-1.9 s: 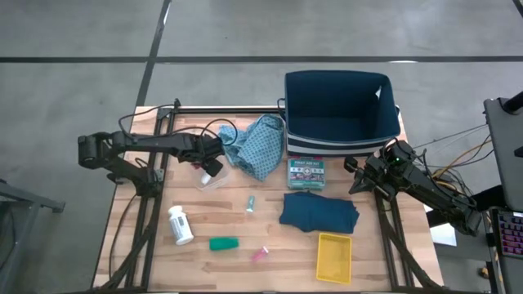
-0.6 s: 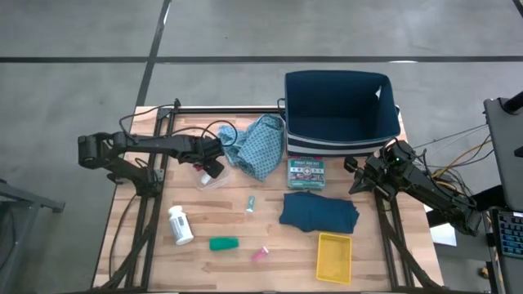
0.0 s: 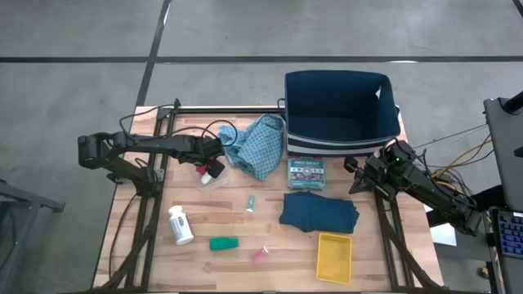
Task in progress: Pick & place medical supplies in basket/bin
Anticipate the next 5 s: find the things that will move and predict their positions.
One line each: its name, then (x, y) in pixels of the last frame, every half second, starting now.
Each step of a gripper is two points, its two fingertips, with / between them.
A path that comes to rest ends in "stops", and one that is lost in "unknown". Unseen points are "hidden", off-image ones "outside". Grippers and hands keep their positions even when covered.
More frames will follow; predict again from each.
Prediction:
robot's left gripper: (201, 155)/(212, 163) (201, 155)/(212, 163) (203, 152)/(213, 160) (206, 154)/(215, 164) (215, 171)/(221, 184) (222, 194)/(226, 210) (227, 219)/(228, 236) (229, 234)/(229, 251) (231, 240)/(231, 257) (228, 239)/(229, 255) (226, 234)/(227, 251)

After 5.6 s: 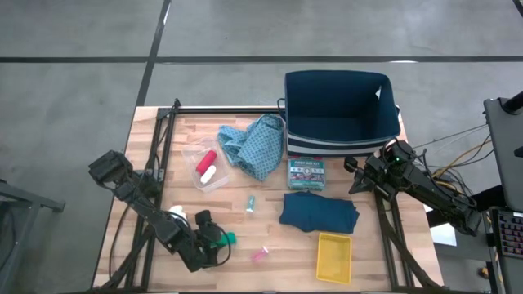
green bottle: (221, 240) (221, 240) (221, 239) (221, 237) (220, 233) (218, 228) (215, 205) (212, 182) (206, 165) (205, 162) (207, 168)
robot's left gripper: (222, 230)/(225, 245) (221, 232)/(223, 247) (221, 235)/(222, 244) (222, 237)/(223, 245) (221, 230)/(222, 239) (218, 225)/(219, 234) (222, 208)/(225, 216) (215, 180)/(219, 186) (203, 163)/(209, 168) (203, 162)/(208, 166) (206, 169)/(211, 173)

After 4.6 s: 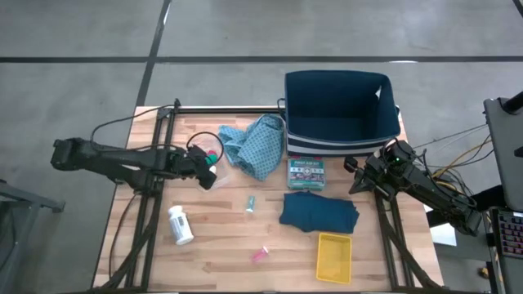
green bottle: (205, 163) (208, 170) (211, 173) (214, 178) (214, 178) (214, 178) (214, 178) (214, 178) hidden (214, 178) (214, 178)
robot's left gripper: (203, 164)/(209, 168) (207, 170)/(212, 174) (208, 170)/(215, 176) (207, 169)/(216, 177) (207, 169)/(216, 177) (208, 168)/(217, 177) (217, 157)/(225, 167) (229, 164)/(238, 174) (234, 180)/(245, 191) (237, 196)/(249, 205) (239, 204)/(252, 210)

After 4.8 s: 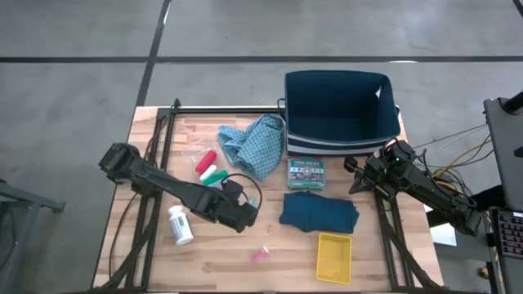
small teal tube: (250, 204) (250, 204) (250, 204) (250, 204) hidden hidden hidden hidden hidden (279, 221) (284, 225)
robot's left gripper: (237, 199)/(250, 206) (241, 206)/(254, 212) (244, 201)/(257, 207) (245, 200)/(258, 205) (245, 201)/(258, 207) (247, 202)/(257, 207) (251, 204)/(257, 207) (252, 205)/(257, 207) (258, 205)/(263, 208) (276, 216)/(280, 221) (286, 224)/(288, 231)

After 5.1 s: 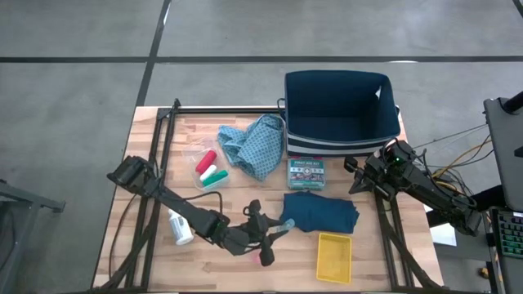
small teal tube: (285, 226) (284, 222) (285, 214) (295, 220) (306, 227) (317, 239) (321, 245) (320, 247) (322, 244) (320, 243) (293, 238)
robot's left gripper: (286, 224)/(288, 231) (285, 218)/(287, 225) (286, 210)/(288, 217) (291, 213)/(293, 219) (310, 225)/(312, 232) (324, 238)/(325, 246) (322, 244)/(323, 251) (320, 245)/(321, 253) (323, 242)/(324, 249) (321, 240)/(322, 247) (294, 232)/(296, 239)

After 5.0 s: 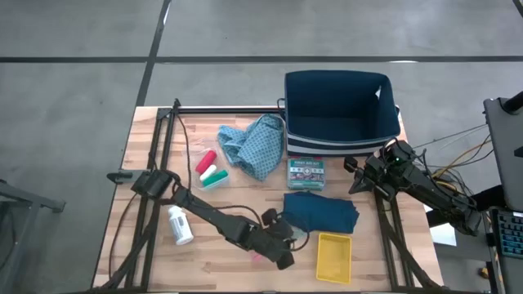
robot's left gripper: (294, 232)/(296, 239) (293, 244)/(295, 250) (290, 245)/(293, 250) (289, 244)/(292, 250) (288, 242)/(293, 252) (300, 230)/(303, 242) (305, 224)/(305, 232) (281, 221)/(279, 230) (237, 203)/(235, 211) stops

